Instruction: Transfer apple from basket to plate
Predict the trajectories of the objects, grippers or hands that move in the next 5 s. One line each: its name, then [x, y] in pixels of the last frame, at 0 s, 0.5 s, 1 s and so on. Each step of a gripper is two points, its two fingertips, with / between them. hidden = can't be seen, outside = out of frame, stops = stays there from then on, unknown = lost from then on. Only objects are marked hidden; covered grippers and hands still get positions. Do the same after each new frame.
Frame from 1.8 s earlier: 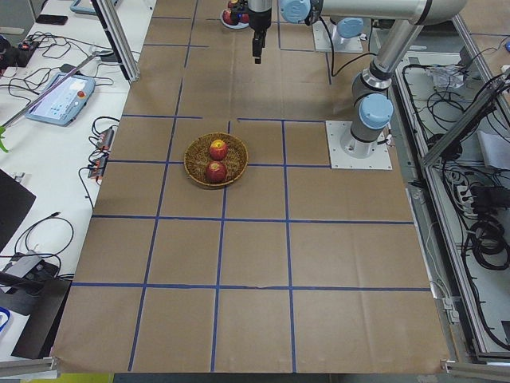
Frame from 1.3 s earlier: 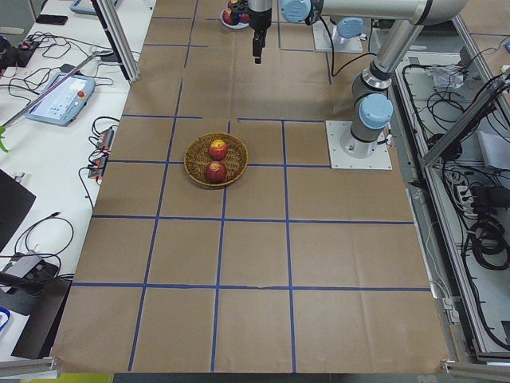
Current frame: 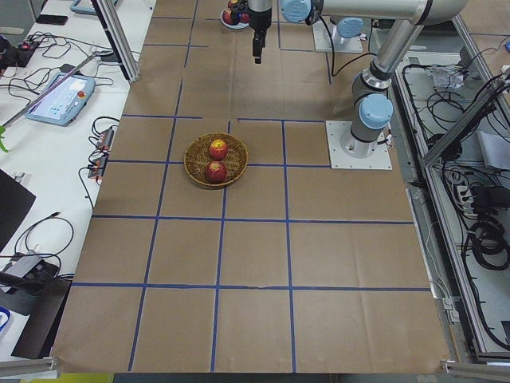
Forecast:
red-yellow apple: [218, 150] [218, 150] [218, 150] [218, 150] [218, 150] [218, 150] [218, 149] [218, 149] [218, 126] [220, 92] [224, 79]
robot's left gripper: [258, 64]/[262, 49] [257, 68]/[260, 53] [242, 95]/[248, 79] [232, 125]/[241, 109] [222, 144]/[232, 128] [222, 152]/[232, 136] [219, 158]/[229, 141] [216, 158]/[224, 145] [210, 138]/[216, 129] [216, 100]/[219, 91] [228, 83]/[228, 75]

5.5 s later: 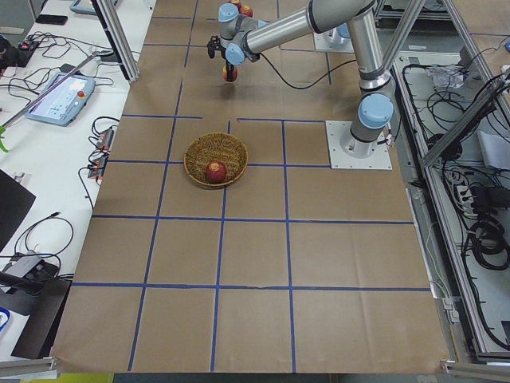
robot's left gripper: [231, 81]/[231, 74] [232, 82]/[232, 75] [231, 83]/[232, 71] [228, 73]/[230, 60] [229, 66]/[234, 53] [245, 66]/[250, 51] [249, 62]/[253, 47] stops
robot's right gripper: outside outside outside outside outside [239, 1]/outside [229, 30]/[232, 17] [227, 55]/[230, 43] [226, 72]/[229, 61] [231, 81]/[234, 69] [227, 76]/[228, 69]

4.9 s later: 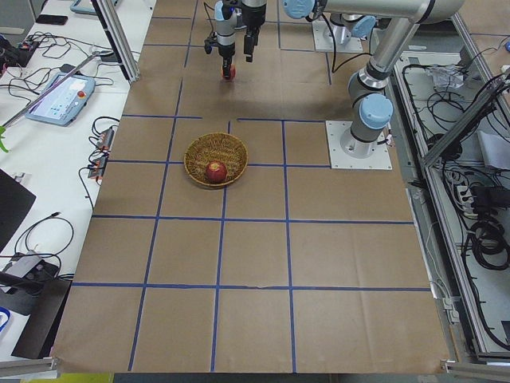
red-yellow apple: [229, 72] [224, 41] hidden hidden hidden hidden hidden hidden hidden hidden hidden
robot's right gripper: [228, 78]/[230, 70] [223, 52]/[225, 46] [224, 10]/[224, 3] outside outside [238, 1]/outside [236, 4]/outside [236, 5]/outside [235, 0]/outside outside outside

